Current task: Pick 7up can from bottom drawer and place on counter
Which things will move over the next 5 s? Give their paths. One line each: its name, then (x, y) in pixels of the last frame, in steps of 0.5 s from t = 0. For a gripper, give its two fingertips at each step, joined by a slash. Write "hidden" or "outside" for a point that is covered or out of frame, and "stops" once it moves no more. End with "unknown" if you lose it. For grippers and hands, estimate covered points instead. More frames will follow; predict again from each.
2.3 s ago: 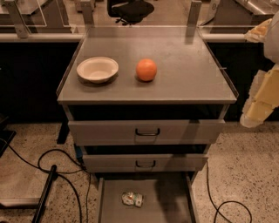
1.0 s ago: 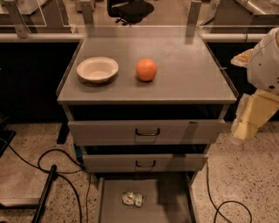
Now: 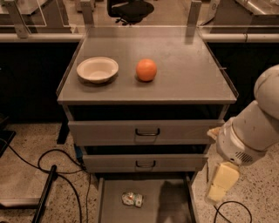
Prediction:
robot gripper: (209, 202)/(208, 133) (204, 210)/(203, 146) (198, 218)/(198, 159) (195, 221)/(195, 168) (190, 221)/(192, 171) (188, 221)/(193, 174) (180, 220)/(190, 176) (171, 215)/(185, 174) (164, 214)/(180, 176) (157, 216)/(174, 180) (154, 217)/(172, 181)

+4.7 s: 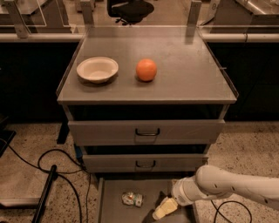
robot gripper: (154, 217)/(172, 181) (153, 217)/(172, 181) (150, 216)/(171, 183) (150, 217)/(170, 184) (149, 217)/(168, 184) (146, 216)/(164, 184) (143, 214)/(160, 184) (140, 215)/(158, 183) (136, 214)/(154, 183) (133, 213)/(151, 184) (130, 213)/(149, 184)

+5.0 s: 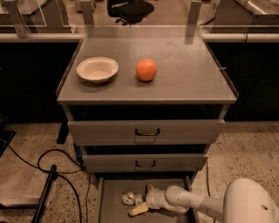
robot gripper: (130, 213)/(149, 184) (126, 213)/(145, 184) (126, 214)/(144, 185) (124, 215)/(143, 186) (123, 216)/(142, 188) (126, 209)/(142, 187) (127, 203)/(141, 187) (127, 203)/(141, 188) (126, 204)/(139, 189) (125, 205)/(137, 192) (125, 209)/(137, 196)

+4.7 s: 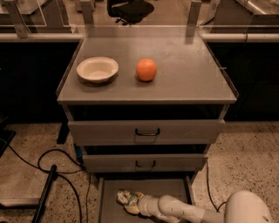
crushed 7up can: (127, 199) (128, 204) (129, 204) (134, 207) (143, 208) (149, 209) (153, 208) (157, 207) (162, 205) (168, 200) (176, 187)
robot gripper: (124, 206)/(136, 193) (125, 211)/(138, 198) (126, 212)/(138, 199) (130, 215)/(144, 202) (139, 216)/(153, 204) (144, 217)/(160, 206) (148, 216)/(164, 205) (151, 215)/(169, 204) (156, 214)/(174, 203) (161, 208)/(180, 198) (167, 195)/(188, 186)

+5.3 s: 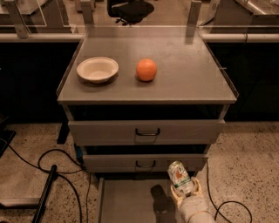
crushed 7up can: (180, 178) (183, 176) (189, 170) (204, 151) (212, 140) (216, 130) (224, 110) (224, 107) (227, 88) (229, 69) (230, 64)
robot gripper: (172, 186)/(193, 178) (174, 184)/(195, 176) (179, 177)/(202, 171) (194, 157)/(220, 153) (201, 145)/(227, 141) (203, 136)/(232, 132) (210, 115)/(241, 113) (210, 112)/(240, 110) (212, 95)/(243, 91) (214, 78)/(247, 73) (214, 74)/(247, 68)

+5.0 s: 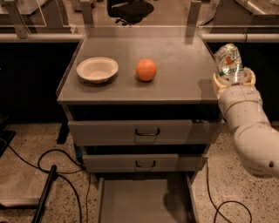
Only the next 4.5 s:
crushed 7up can: (230, 64) (229, 53) (223, 51) (215, 55) (210, 56) (206, 57) (203, 57) (200, 61) (198, 64) (196, 68)
robot gripper: (214, 74)/(247, 68) (215, 64)/(246, 57) (211, 63)/(241, 55) (204, 66)/(233, 59) (199, 67)/(227, 60) (196, 68)/(223, 60) (193, 69)/(219, 61) (192, 72)/(215, 63) (190, 76)/(211, 66) (189, 79)/(209, 68)

